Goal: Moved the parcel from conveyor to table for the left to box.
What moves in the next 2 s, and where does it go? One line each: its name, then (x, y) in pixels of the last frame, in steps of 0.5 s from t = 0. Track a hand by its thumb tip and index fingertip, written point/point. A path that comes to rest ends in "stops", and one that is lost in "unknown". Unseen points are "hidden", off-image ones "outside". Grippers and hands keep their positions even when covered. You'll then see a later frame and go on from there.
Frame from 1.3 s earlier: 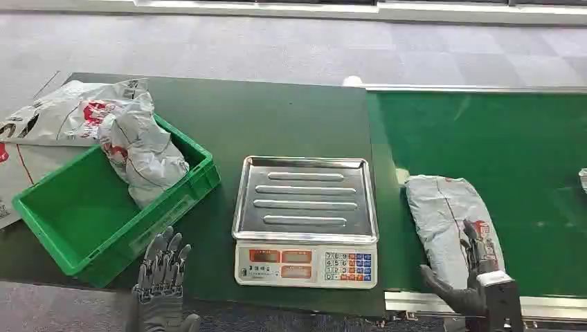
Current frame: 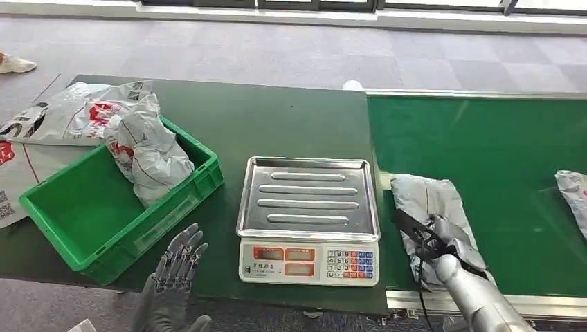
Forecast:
grey plastic parcel: (438, 231) (457, 202) (493, 171) (434, 148) (290, 147)
grey parcel with red print: (576, 202) (574, 205) (574, 211) (571, 216) (567, 216)
left robot hand: (206, 319)/(205, 245) (196, 317)/(192, 245) (189, 316)/(183, 245) (192, 308)/(185, 236) (199, 297)/(194, 225)
right robot hand: (411, 237)/(436, 217) (431, 218)/(461, 204) (471, 191)/(513, 179) (424, 166)/(463, 147) (290, 165)/(305, 138)

